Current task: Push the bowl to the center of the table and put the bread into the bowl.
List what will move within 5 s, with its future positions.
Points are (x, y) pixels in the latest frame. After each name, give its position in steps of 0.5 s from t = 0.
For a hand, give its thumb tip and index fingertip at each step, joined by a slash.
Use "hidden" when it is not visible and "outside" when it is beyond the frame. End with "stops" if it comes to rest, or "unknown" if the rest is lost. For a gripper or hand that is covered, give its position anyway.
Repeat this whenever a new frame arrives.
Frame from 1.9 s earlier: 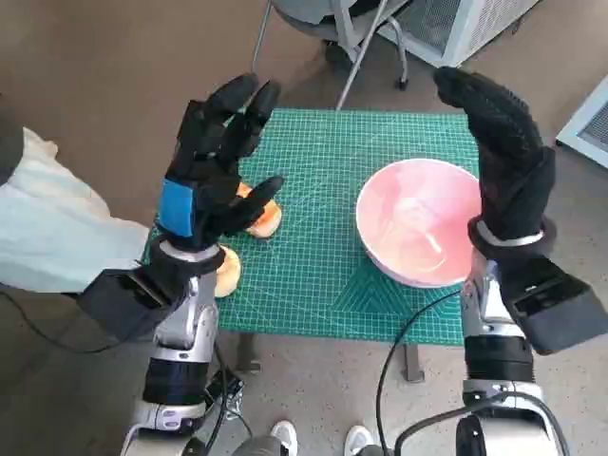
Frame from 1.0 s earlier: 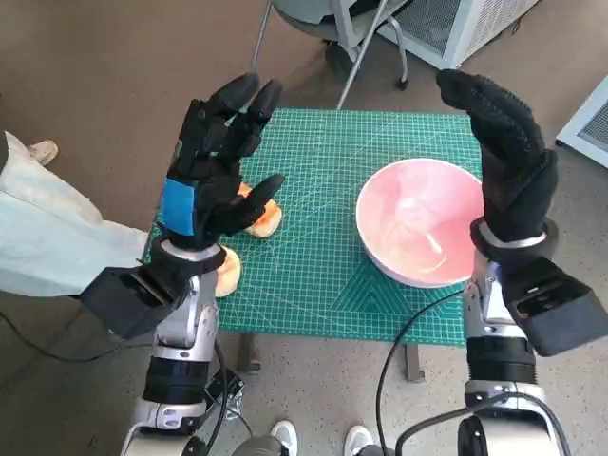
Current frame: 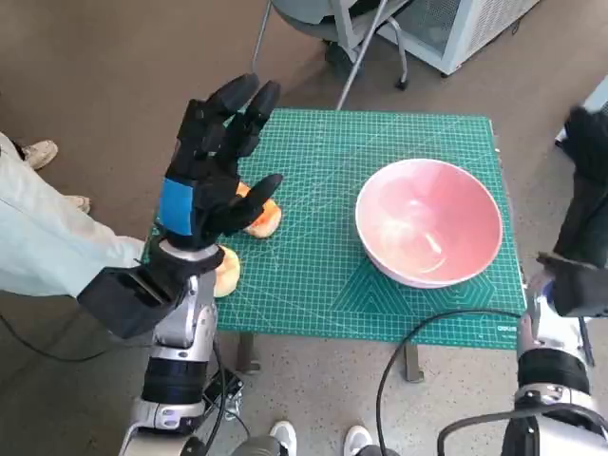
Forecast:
pink bowl: (428, 223) (428, 223) (426, 223) (414, 221) (386, 215) (365, 211) stops
left robot hand: (279, 178)/(255, 78) (279, 178)/(254, 79) (272, 180)/(244, 81) (259, 186)/(231, 88) (248, 191)/(219, 95) (242, 194)/(213, 103) (223, 188)/(213, 109) (217, 183)/(228, 114) (226, 193)/(248, 130) (231, 207)/(262, 158) (236, 219)/(269, 181)
right robot hand: (606, 136)/(578, 113) (592, 185)/(554, 165) (561, 196)/(523, 182) (531, 189)/(494, 180) (510, 172)/(472, 164) (492, 160)/(453, 153) (518, 131)/(472, 115) (543, 121)/(461, 74) (555, 149)/(446, 76) (563, 172)/(447, 89) (565, 183)/(449, 96)

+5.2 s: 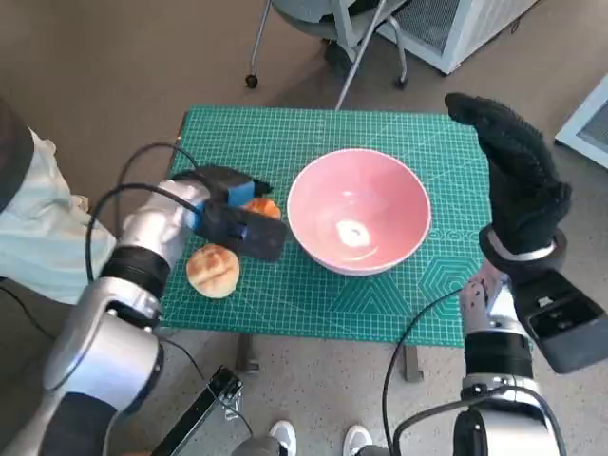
oblong striped bread: (249, 207) (250, 209) (245, 197) (255, 136) (310, 108) (333, 152) (357, 196) (360, 225) stops
left robot hand: (237, 223)/(270, 188) (238, 225)/(275, 195) (233, 211)/(269, 178) (236, 155)/(270, 101) (285, 125)/(323, 66) (297, 159)/(351, 109) (309, 194)/(378, 153) (287, 213)/(356, 146) (216, 235)/(276, 161) (186, 271)/(238, 204) (191, 277)/(243, 227)
right robot hand: (566, 187)/(450, 99) (569, 193)/(454, 102) (569, 196)/(455, 104) (569, 197)/(456, 104) (563, 196)/(451, 106) (564, 195)/(452, 106) (566, 195)/(453, 106) (567, 198)/(453, 109) (565, 198)/(451, 109) stops

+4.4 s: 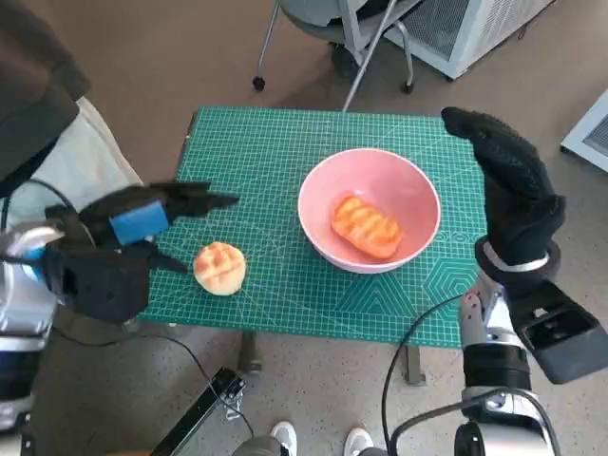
round bread bun: (215, 270) (216, 270) (218, 270) (218, 260) (222, 220) (275, 150) (343, 180) (358, 204) (372, 201) (387, 197) (388, 195)
left robot hand: (185, 270)/(237, 199) (190, 276)/(242, 222) (195, 281)/(248, 245) (199, 276)/(247, 243) (203, 242)/(250, 201) (247, 174)/(312, 126) (321, 204)/(382, 160) (326, 213)/(386, 143) (315, 187)/(349, 99) (303, 161)/(313, 54) (277, 159)/(259, 49)
right robot hand: (561, 199)/(447, 113) (563, 198)/(447, 113) (566, 197)/(448, 112) (565, 200)/(447, 114) (573, 199)/(455, 111) (566, 195)/(450, 111) (562, 192)/(447, 108) (571, 190)/(454, 103) (576, 179)/(460, 90) (580, 168)/(466, 78) (587, 156)/(468, 63)

